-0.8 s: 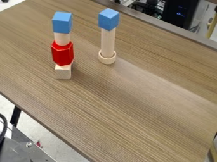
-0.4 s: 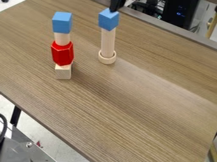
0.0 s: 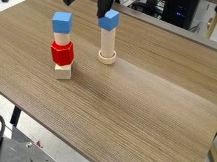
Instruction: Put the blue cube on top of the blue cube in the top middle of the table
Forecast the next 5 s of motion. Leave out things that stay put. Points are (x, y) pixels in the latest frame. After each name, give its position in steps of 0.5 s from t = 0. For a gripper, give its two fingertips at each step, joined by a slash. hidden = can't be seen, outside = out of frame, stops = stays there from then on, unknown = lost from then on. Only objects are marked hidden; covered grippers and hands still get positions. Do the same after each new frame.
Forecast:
blue cube: (62, 22) (62, 22) (62, 22) (62, 22) (62, 22) (66, 14) (72, 0) (100, 0) (115, 2) (111, 1) (108, 1)
black robot gripper: (68, 5)/(100, 17) (55, 6)/(89, 17) (45, 8)/(77, 16) (44, 16)/(73, 23) (47, 21)/(73, 27) (53, 14)/(76, 18) (61, 0)/(80, 0) (90, 0)/(106, 1) (104, 1)/(118, 7) (100, 0)/(115, 6) (97, 1)/(112, 7)

